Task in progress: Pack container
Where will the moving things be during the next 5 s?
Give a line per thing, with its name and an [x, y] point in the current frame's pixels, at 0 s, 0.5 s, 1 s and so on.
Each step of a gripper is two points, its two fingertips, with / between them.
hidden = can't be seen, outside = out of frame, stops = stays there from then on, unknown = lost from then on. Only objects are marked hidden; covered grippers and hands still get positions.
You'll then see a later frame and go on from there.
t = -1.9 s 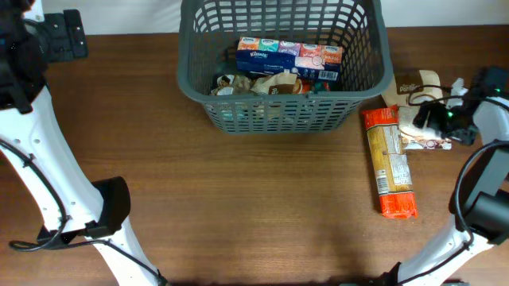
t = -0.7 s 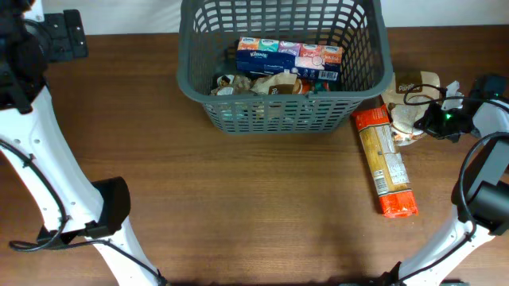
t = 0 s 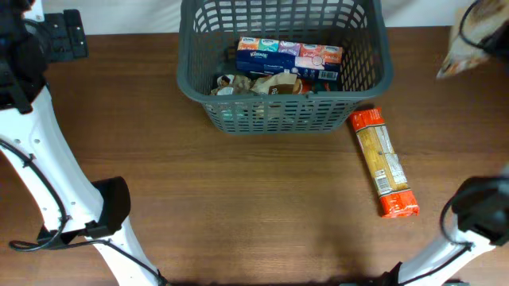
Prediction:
beige and brown food pouch: [474, 40] [398, 12] [285, 40] [272, 55] [278, 59] stops
robot's right gripper: [486, 37]/[486, 37] outside [296, 42]/[296, 41] [285, 60]/[298, 50] [305, 47]/[326, 35] [436, 21]/[477, 16] [432, 122]/[479, 127] [384, 162]/[417, 158] [371, 174]/[401, 167] [372, 176]/[396, 171] [383, 173]/[391, 173]

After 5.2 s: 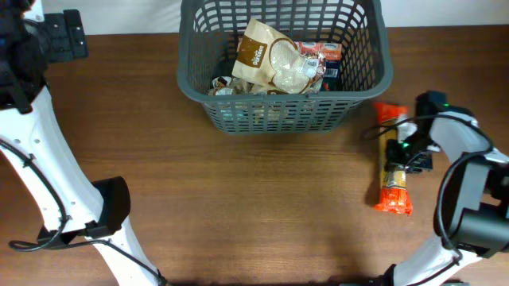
spaghetti packet with orange ends: [393, 157] [439, 105] [413, 60] [336, 43] [283, 48] [276, 79] [274, 89] stops
robot's right gripper: [389, 169]/[397, 171] [421, 126]/[428, 129] [419, 19]/[427, 18] [323, 30]/[326, 23] [296, 54]/[297, 48] [282, 72]/[284, 52] [293, 34]/[310, 8] outside outside outside [428, 121]/[503, 107]

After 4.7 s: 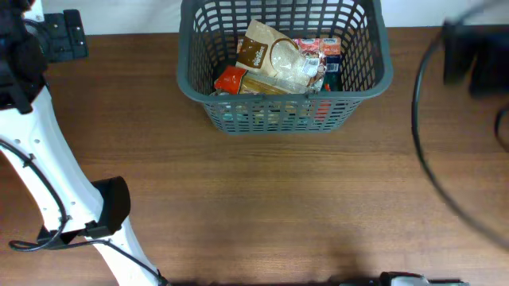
robot's left gripper: [5, 34]/[70, 29] [5, 34]/[70, 29] [5, 34]/[70, 29] [5, 34]/[70, 29] [5, 34]/[70, 29] outside/[58, 37] outside/[57, 73] [44, 154]/[104, 138] [88, 174]/[138, 161] [101, 179]/[148, 168] [106, 184]/[152, 174]
robot's right gripper: [444, 37]/outside [391, 156]/[447, 145] [359, 190]/[402, 180] stops

